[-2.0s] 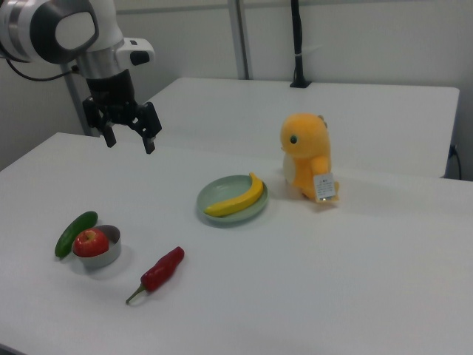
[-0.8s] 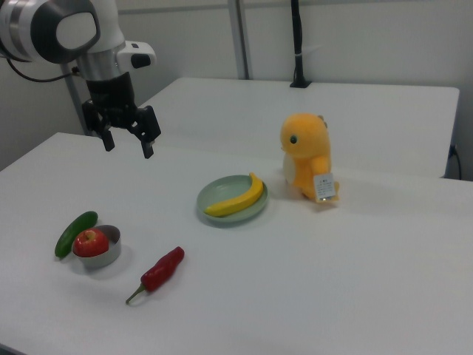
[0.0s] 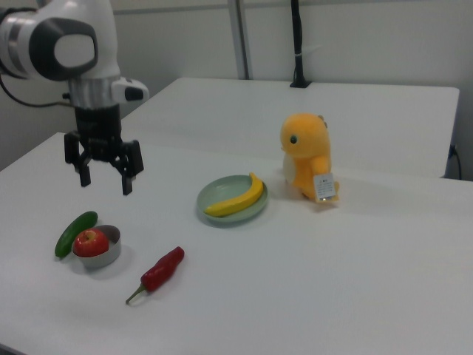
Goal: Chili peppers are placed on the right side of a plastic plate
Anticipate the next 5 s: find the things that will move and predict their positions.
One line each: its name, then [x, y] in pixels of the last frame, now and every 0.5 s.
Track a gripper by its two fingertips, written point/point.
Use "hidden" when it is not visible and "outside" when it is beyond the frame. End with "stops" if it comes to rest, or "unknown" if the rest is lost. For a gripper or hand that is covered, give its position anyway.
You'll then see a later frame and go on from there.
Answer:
red chili pepper: [160, 272] [160, 272] [160, 272] [160, 272] [160, 272] [160, 273] [161, 274] [160, 257] [173, 227] [200, 184] [231, 187]
gripper: [127, 192]/[88, 185] [128, 242]/[90, 234] [151, 267]/[115, 261] [169, 270]/[135, 264] [176, 280]/[143, 275] [171, 283]/[150, 280] [167, 283]/[154, 281] [167, 276]/[154, 273] [174, 237]/[161, 234] [207, 191]/[194, 188] [255, 191]/[241, 189]

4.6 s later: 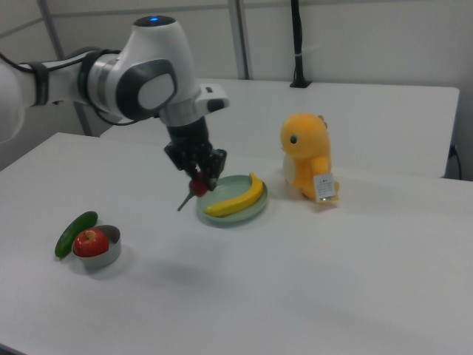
red chili pepper: [202, 179] [234, 188] [266, 197] [278, 204] [277, 210] stops
gripper: [213, 189]/[199, 186] [260, 192]/[246, 190] [284, 205]/[271, 204] [283, 212]/[270, 212] [288, 210]/[261, 209] [292, 190]/[259, 190] [267, 156]/[232, 153] [221, 142]/[187, 129] [167, 139]/[136, 126] [135, 147]/[104, 138] [141, 143]/[108, 136]

